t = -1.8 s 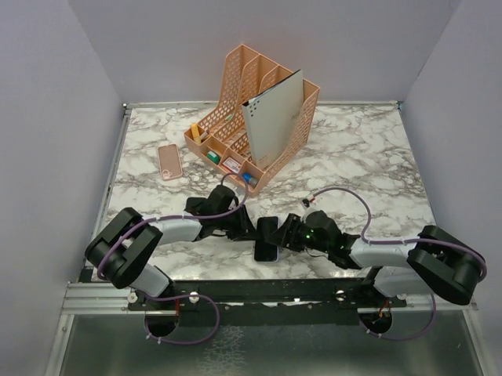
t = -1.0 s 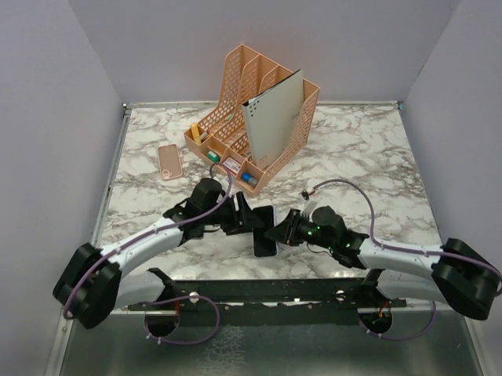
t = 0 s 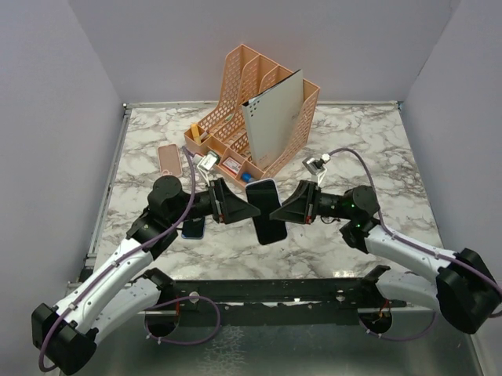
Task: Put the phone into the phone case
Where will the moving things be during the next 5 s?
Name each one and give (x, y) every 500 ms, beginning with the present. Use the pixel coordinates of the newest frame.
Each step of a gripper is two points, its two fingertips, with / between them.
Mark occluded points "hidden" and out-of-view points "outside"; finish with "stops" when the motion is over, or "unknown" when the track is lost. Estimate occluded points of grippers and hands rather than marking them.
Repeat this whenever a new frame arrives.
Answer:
phone in lavender case: (267, 211) (271, 219) (272, 219) (273, 204) (272, 193) (272, 192) (272, 198) (269, 208) (268, 213) stops
robot's left gripper: (253, 209)/(260, 211) (256, 202)/(257, 204) (259, 201)/(259, 201) (256, 206)/(261, 204) (258, 217)/(263, 215) (261, 218)/(262, 218) (256, 220)/(263, 218) (261, 217)/(265, 216) (263, 216)/(263, 216) (260, 215)/(260, 215) (258, 213)/(259, 213)
robot's right gripper: (270, 215)/(269, 214) (275, 222)/(273, 221) (274, 222)/(273, 222) (273, 208)/(273, 208) (273, 193)/(273, 194) (272, 194)/(272, 194) (273, 199)/(273, 199) (270, 210)/(270, 210) (269, 217)/(270, 217) (275, 228)/(275, 229) (274, 229)/(274, 229)

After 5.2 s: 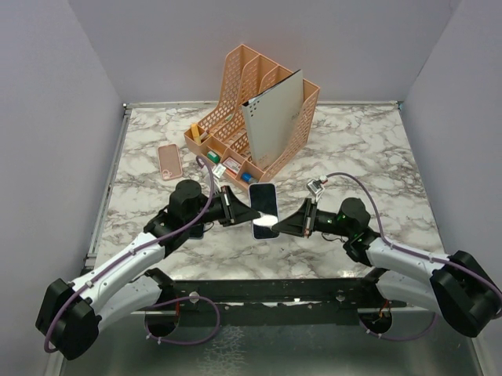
phone in lavender case: (264, 211) (265, 215) (266, 218) (269, 221) (278, 221) (296, 213) (303, 208) stops
robot's left gripper: (258, 213)/(258, 213) (255, 210)/(262, 208) (258, 202)/(259, 202) (249, 206)/(260, 203) (234, 203)/(255, 202) (221, 205)/(245, 204) (210, 212)/(235, 208) (190, 206)/(214, 196) (166, 170)/(182, 160) (158, 177)/(165, 172) (161, 174)/(161, 174)
robot's right gripper: (274, 228)/(274, 228) (277, 230)/(277, 230) (278, 236)/(278, 235) (279, 235)/(279, 235) (289, 237)/(290, 237) (305, 218)/(306, 218) (307, 217)/(316, 218) (299, 209)/(321, 210) stops

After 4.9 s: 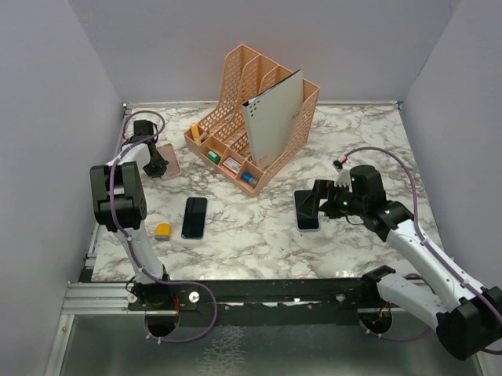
pink phone case: (168, 161) (169, 157) (180, 152) (213, 171) (243, 199) (261, 236) (263, 244) (266, 238) stops
robot's left gripper: (160, 174)/(161, 173) (162, 169)/(162, 169) (175, 166)/(175, 166) (202, 174)/(202, 174) (227, 198)/(227, 198) (247, 231)/(247, 231) (258, 225)/(258, 225) (271, 200)/(259, 224) (260, 180)/(269, 208) (206, 176)/(233, 182) (179, 200)/(204, 196)
robot's right gripper: (298, 209)/(318, 208) (300, 208)/(320, 207) (306, 205)/(327, 204) (304, 203)/(323, 200) (299, 194)/(315, 190) (300, 196)/(316, 192) (302, 200)/(318, 196) (302, 203)/(319, 199) (301, 210)/(317, 208) stops

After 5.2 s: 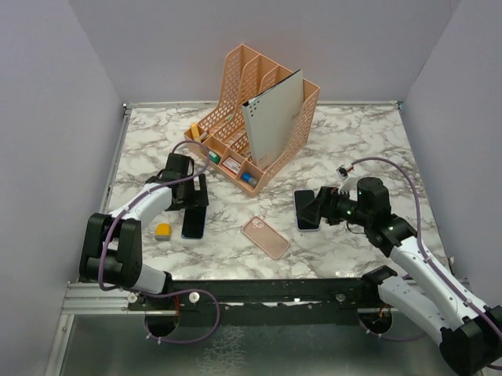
black phone with blue edge: (195, 218) (195, 218) (195, 218) (198, 219) (204, 220) (214, 225) (222, 229) (235, 230) (241, 231) stops
robot's left gripper: (181, 207)/(206, 203) (185, 211)/(209, 207) (190, 211)/(209, 210) (190, 212)/(210, 210) (199, 213)/(219, 213) (209, 215)/(227, 213) (215, 221)/(233, 217) (221, 223)/(237, 217) (226, 225)/(242, 222) (224, 227)/(248, 228) (231, 227)/(254, 230)
robot's right gripper: (298, 212)/(313, 211) (299, 218)/(311, 218) (299, 222)/(310, 221) (287, 234)/(299, 232) (275, 240)/(288, 235) (274, 236)/(279, 233) (276, 236)/(277, 236) (283, 238)/(283, 238) (278, 232)/(287, 234) (277, 229)/(292, 231) (280, 232)/(293, 233)

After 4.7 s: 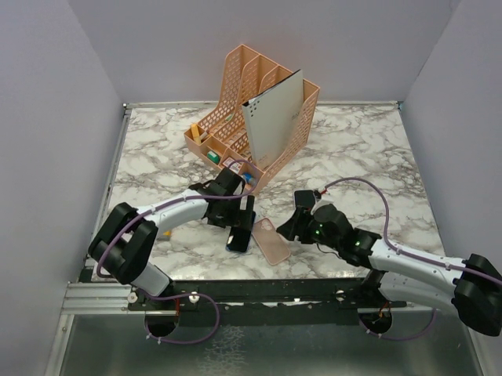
black phone with blue edge: (241, 231) (241, 231) (241, 231) (241, 231) (241, 231) (240, 231) (240, 231) (240, 231) (244, 234) (248, 235) (252, 231)
robot's left gripper: (227, 226)/(251, 228) (234, 227)/(257, 231) (233, 227)/(257, 232) (232, 227)/(256, 231) (228, 225)/(253, 230) (232, 227)/(253, 232) (233, 227)/(252, 231) (234, 228)/(253, 231) (238, 232)/(257, 234) (241, 233)/(260, 234) (245, 230)/(263, 228)
robot's right gripper: (278, 229)/(292, 230) (280, 232)/(293, 233) (280, 232)/(294, 233) (280, 233)/(294, 234) (280, 233)/(293, 234) (279, 235)/(291, 236) (278, 240)/(288, 241) (279, 242)/(284, 243) (282, 245)/(284, 246) (275, 245)/(277, 246) (271, 237)/(278, 240)

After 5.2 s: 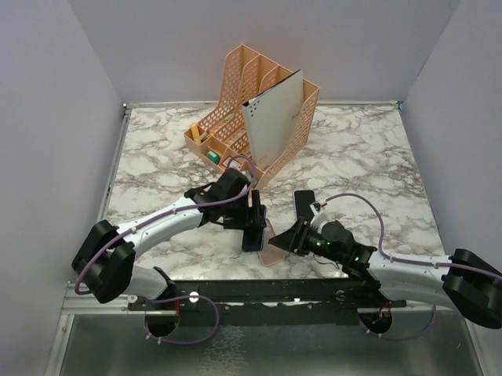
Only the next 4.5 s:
black phone with blue edge: (254, 229) (256, 226) (257, 224) (262, 227) (269, 233) (268, 236) (267, 239) stops
robot's left gripper: (247, 227)/(265, 225) (249, 225)/(267, 222) (248, 224)/(266, 220) (245, 217)/(269, 214) (229, 211)/(248, 207) (234, 228)/(246, 224) (241, 228)/(249, 225) (244, 236)/(251, 233) (250, 236)/(256, 233) (253, 235)/(259, 234)
robot's right gripper: (270, 240)/(277, 242) (259, 241)/(265, 242) (262, 239)/(262, 239) (270, 241)/(270, 241) (277, 245)/(278, 245) (277, 250)/(277, 250) (277, 250)/(277, 250) (274, 254)/(274, 253) (273, 254)/(274, 254) (276, 253)/(283, 253)

